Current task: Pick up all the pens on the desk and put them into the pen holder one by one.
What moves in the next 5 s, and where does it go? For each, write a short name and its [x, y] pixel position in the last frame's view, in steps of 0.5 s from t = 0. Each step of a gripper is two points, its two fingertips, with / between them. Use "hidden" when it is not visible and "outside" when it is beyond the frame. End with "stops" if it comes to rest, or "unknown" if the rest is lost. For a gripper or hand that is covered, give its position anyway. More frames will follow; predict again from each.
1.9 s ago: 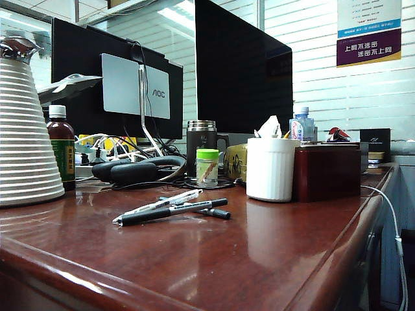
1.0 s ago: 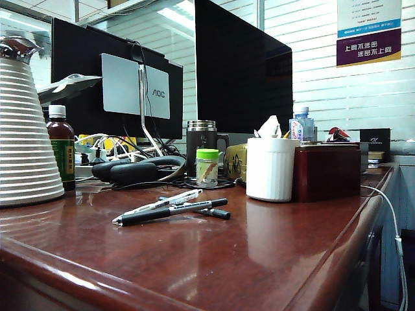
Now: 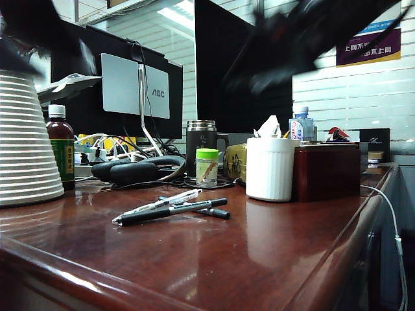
black-grip click pen: [171, 212] [171, 212] [171, 212] [171, 212] [177, 196] [202, 85] [247, 19] [272, 83] [271, 118] hidden [229, 188]
robot's left gripper: [47, 81]/[88, 70] [63, 123]/[106, 121] [52, 133]/[95, 132] [44, 138]/[87, 139] [41, 138]/[85, 140] [41, 137]/[85, 140] [95, 88]/[140, 75] [128, 111]/[170, 97] [127, 120]/[169, 108] [125, 124]/[168, 111] [123, 130]/[165, 118]
robot's right gripper: [225, 83]/[252, 85] [176, 184]/[193, 163] [168, 224]/[182, 196] [159, 217]/[172, 195] [169, 220]/[172, 213] [166, 145]/[169, 144] [249, 9]/[253, 11] [267, 86]/[270, 88] [261, 111]/[264, 113] [253, 109]/[262, 114] [249, 102]/[262, 109]

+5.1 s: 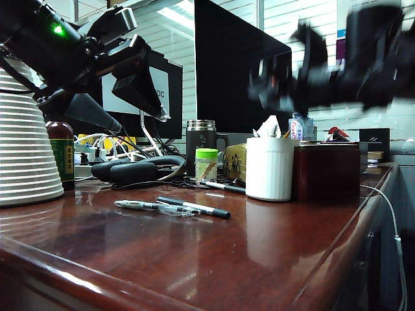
black capped pen: [194, 207] [194, 207] [194, 207] [196, 205] [197, 192] [201, 107] [245, 72] [270, 107] [269, 128] [267, 156] [267, 156]
clear white pen: [158, 208] [158, 208] [157, 208] [156, 206] [139, 206] stops
robot's left gripper: [123, 130]/[165, 118] [110, 136]/[148, 141] [61, 182]/[103, 192] [58, 183]/[100, 194] [61, 181]/[103, 191] [66, 176]/[108, 186] [72, 171]/[114, 179] [79, 163]/[122, 170] [79, 163]/[122, 170] [79, 163]/[122, 170] [127, 135]/[159, 141]
robot's right gripper: [247, 89]/[259, 97] [195, 101]/[208, 106] [180, 191]/[197, 189] [179, 215]/[199, 208] [191, 210]/[194, 209] [188, 123]/[191, 123] [252, 59]/[255, 60] [271, 102]/[274, 103] [268, 123]/[271, 123] [263, 115]/[275, 118] [262, 25]/[284, 36]

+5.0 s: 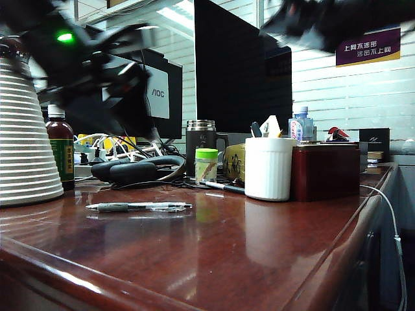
clear white pen: [139, 207] [139, 207] [139, 207] [139, 207] [156, 166] [215, 54] [243, 88] [250, 107] [254, 121] [255, 153] [255, 152]
robot's left gripper: [122, 134]/[155, 141] [129, 190]/[147, 209] [116, 187]/[132, 205] [133, 204]/[149, 218] [160, 188]/[161, 188] [219, 40]/[220, 39] [244, 86]/[246, 85] [251, 97]/[252, 96] [259, 112]/[260, 111] [241, 79]/[257, 63] [194, 107]/[214, 110]
robot's right gripper: [261, 28]/[281, 39] [270, 34]/[292, 45] [274, 40]/[296, 48] [276, 44]/[298, 51] [280, 44]/[303, 50] [326, 7]/[352, 11] [349, 15]/[375, 18] [350, 20]/[376, 21] [352, 24]/[378, 25] [352, 24]/[378, 25] [351, 16]/[377, 16]

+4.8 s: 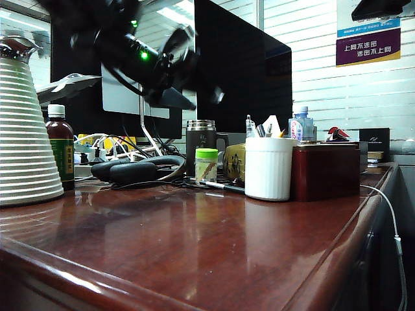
black-grip click pen: [229, 188] [229, 188] [229, 188] [232, 186] [233, 184] [233, 184] [233, 183] [231, 170] [240, 92] [264, 36] [298, 7]
robot's left gripper: [200, 105]/[223, 94] [195, 163]/[210, 182] [206, 170]/[219, 192] [217, 176]/[229, 189] [209, 179]/[219, 187] [212, 172]/[226, 182] [221, 180]/[234, 188] [222, 185]/[223, 185] [211, 95]/[212, 94] [267, 30]/[269, 28] [290, 6]/[291, 3]
robot's right gripper: [352, 17]/[378, 17] [347, 2]/[373, 5] [346, 17]/[372, 21] [343, 31]/[369, 35] [343, 31]/[369, 34] [349, 32]/[375, 34] [352, 32]/[378, 35] [355, 33]/[381, 35] [341, 25]/[364, 34] [306, 18]/[324, 46] outside/[319, 27]

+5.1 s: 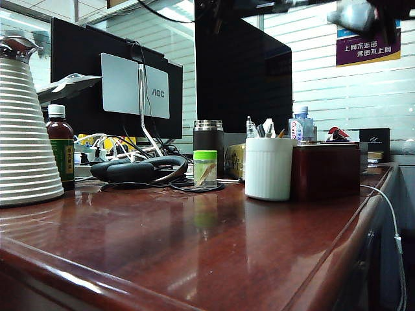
black-grip click pen: [300, 2] hidden [307, 2] [310, 12] [299, 53] [282, 105] [275, 125] [267, 151] [266, 155] stops
robot's left gripper: [291, 2]/outside outside outside outside outside outside [193, 21]/[193, 21] [189, 12]/[189, 11] outside outside [23, 57]/[24, 56]
robot's right gripper: outside/[318, 16] outside outside outside [297, 39]/[299, 42] [280, 87]/[283, 89] [267, 109]/[270, 110] [268, 81]/[276, 86] outside outside outside

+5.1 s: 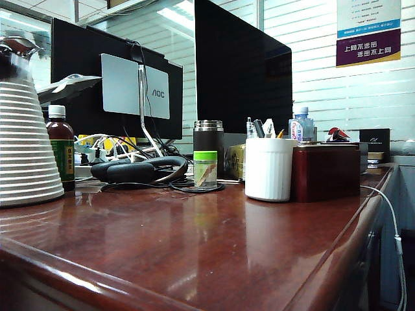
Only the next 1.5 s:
robot's left gripper: [22, 72]/[23, 72] [17, 147]/[17, 147] [8, 161]/[10, 160] outside

